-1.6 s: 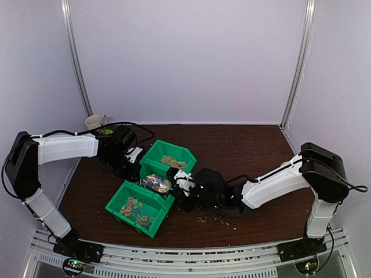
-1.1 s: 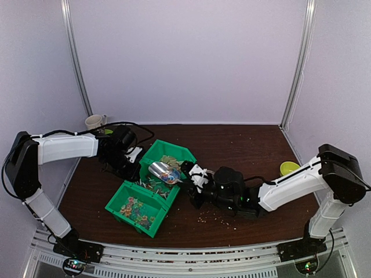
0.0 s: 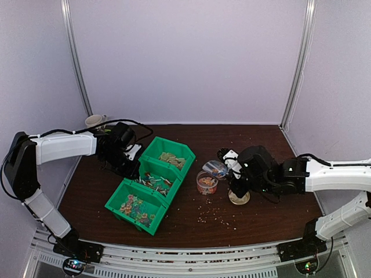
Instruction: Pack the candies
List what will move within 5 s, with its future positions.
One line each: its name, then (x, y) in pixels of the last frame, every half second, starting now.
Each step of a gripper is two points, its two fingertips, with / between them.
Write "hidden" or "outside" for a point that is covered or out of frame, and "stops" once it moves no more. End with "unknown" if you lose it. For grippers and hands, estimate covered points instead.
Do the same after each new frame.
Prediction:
green three-compartment candy bin: (151, 184) (151, 184) (151, 184) (151, 184) (151, 183) (153, 180) (155, 179) (155, 179) (155, 180) (157, 178) (158, 178)
metal scoop: (217, 171) (219, 173) (221, 175) (216, 173) (197, 160) (182, 143) (179, 146) (177, 151) (176, 135) (177, 150) (175, 155)
robot's left gripper: (136, 177)/(138, 177) (136, 177)/(138, 177) (136, 177)/(138, 177) (136, 177)/(138, 177) (138, 177)/(140, 178) (142, 178)/(144, 178) (145, 179)/(147, 179) (144, 179)/(146, 179) (144, 180)/(145, 179) (147, 181)/(148, 181) (150, 182)/(151, 181)
robot's right gripper: (227, 177)/(229, 176) (231, 182)/(233, 181) (233, 183)/(235, 182) (231, 177)/(232, 175) (211, 165)/(212, 163) (193, 151)/(195, 150) (194, 153)/(196, 152) (192, 162)/(194, 161) (193, 138)/(195, 137) (199, 156)/(200, 154) (199, 154)/(200, 152)

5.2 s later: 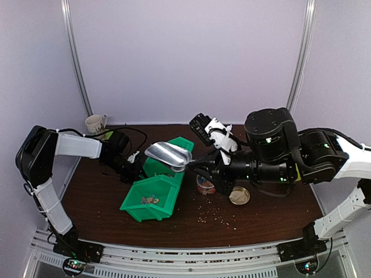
green three-compartment candy bin: (158, 178) (151, 182) (148, 183) (146, 183) (146, 182) (148, 184) (150, 186) (147, 185) (147, 185) (146, 180) (146, 181)
metal scoop: (172, 158) (189, 142) (180, 160) (172, 179) (161, 179) (155, 181) (149, 180) (148, 180) (150, 181) (147, 176) (149, 176)
robot's left gripper: (148, 182)/(149, 182) (138, 181)/(140, 181) (133, 180)/(135, 180) (132, 179)/(134, 179) (134, 172)/(136, 173) (136, 175)/(137, 175) (137, 178)/(139, 179) (134, 178)/(136, 178) (133, 178)/(135, 178) (133, 175)/(134, 175) (130, 172)/(132, 172)
robot's right gripper: (191, 164)/(192, 162) (202, 148)/(203, 146) (189, 154)/(190, 152) (184, 175)/(184, 172) (178, 175)/(179, 173) (173, 179)/(173, 177) (163, 180)/(164, 178) (161, 184)/(162, 183) (161, 186)/(162, 185) (159, 182)/(160, 180) (155, 181)/(156, 179)

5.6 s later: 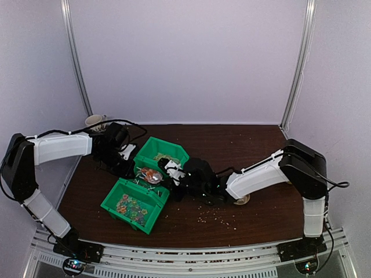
metal scoop: (153, 177) (158, 176) (164, 172) (182, 160) (203, 145) (211, 156) (219, 168) (224, 175) (222, 179) (222, 179) (220, 173)
robot's right gripper: (163, 183)/(164, 181) (170, 184)/(171, 183) (177, 180)/(178, 179) (189, 160)/(190, 158) (218, 153)/(220, 152) (232, 164)/(233, 162) (232, 176)/(234, 174) (232, 177)/(234, 176) (233, 183)/(234, 181) (234, 180)/(235, 179) (230, 173)/(231, 172)

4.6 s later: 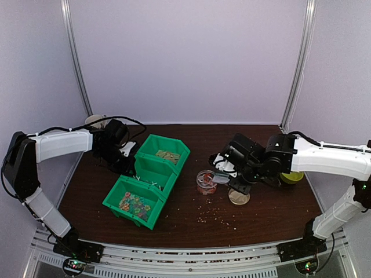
green three-compartment candy bin: (147, 180) (147, 183) (149, 190) (149, 193) (146, 192) stops
metal scoop: (223, 179) (219, 171) (214, 165) (207, 166) (188, 170) (178, 174) (172, 171) (166, 169) (163, 169) (163, 170) (165, 171)
robot's left gripper: (133, 174)/(135, 175) (132, 176)/(134, 176) (136, 185)/(138, 185) (135, 187)/(137, 188) (131, 180)/(133, 181) (133, 180)/(135, 181) (133, 180)/(134, 181) (131, 181)/(133, 182) stops
robot's right gripper: (234, 180)/(235, 178) (229, 171)/(230, 170) (224, 168)/(225, 166) (219, 167)/(220, 166) (198, 173)/(199, 171) (192, 176)/(192, 175) (189, 173)/(190, 171) (179, 171)/(180, 169) (174, 172)/(175, 171) (168, 174)/(170, 173) (173, 180)/(175, 179)

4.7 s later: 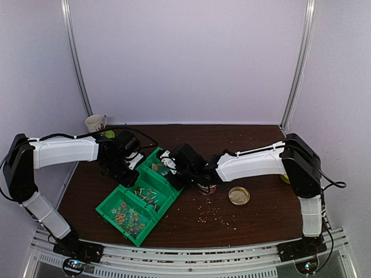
green three-compartment candy bin: (144, 193) (145, 192) (146, 191) (145, 190) (143, 190) (142, 190) (141, 190) (140, 190) (146, 193) (150, 189) (156, 185)
metal scoop: (163, 171) (167, 171) (170, 167) (171, 165) (180, 171) (180, 172) (176, 170) (172, 167) (175, 171) (181, 155) (186, 148)
robot's left gripper: (132, 184)/(133, 185) (134, 182)/(136, 183) (134, 181)/(136, 182) (133, 180)/(135, 181) (131, 179)/(132, 180) (129, 179)/(131, 180) (129, 180)/(131, 181) (127, 179)/(129, 180) (132, 182)/(133, 183) (138, 183)/(139, 183) (150, 185)/(151, 185)
robot's right gripper: (170, 176)/(171, 175) (175, 180)/(176, 179) (179, 175)/(180, 174) (182, 173)/(183, 172) (191, 176)/(192, 175) (192, 173)/(193, 172) (191, 176)/(192, 174) (184, 172)/(184, 170) (186, 173)/(187, 171) (192, 157)/(193, 156) (197, 149)/(198, 147)

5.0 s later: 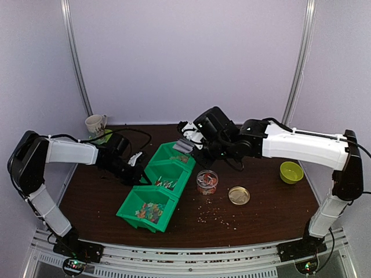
green three-compartment candy bin: (157, 185) (155, 189) (154, 194) (152, 197) (152, 198) (152, 197) (149, 196) (149, 197) (148, 197) (149, 192) (147, 199)
metal scoop: (185, 147) (188, 157) (191, 167) (185, 175) (182, 175) (180, 175) (178, 173) (179, 175) (178, 176) (173, 173) (179, 181)
robot's left gripper: (149, 185)/(150, 184) (149, 187)/(151, 186) (143, 188)/(145, 188) (143, 190)/(144, 190) (141, 191)/(143, 191) (140, 190)/(142, 190) (138, 189)/(140, 189) (136, 188)/(138, 188) (137, 191)/(139, 191) (139, 184)/(141, 185) (136, 190)/(138, 191)
robot's right gripper: (196, 151)/(197, 149) (197, 142)/(199, 140) (202, 165)/(203, 163) (197, 171)/(198, 170) (194, 175)/(194, 174) (190, 175)/(191, 173) (188, 173)/(189, 171) (188, 173)/(189, 171) (191, 174)/(191, 172) (188, 166)/(188, 164) (187, 174)/(187, 172)

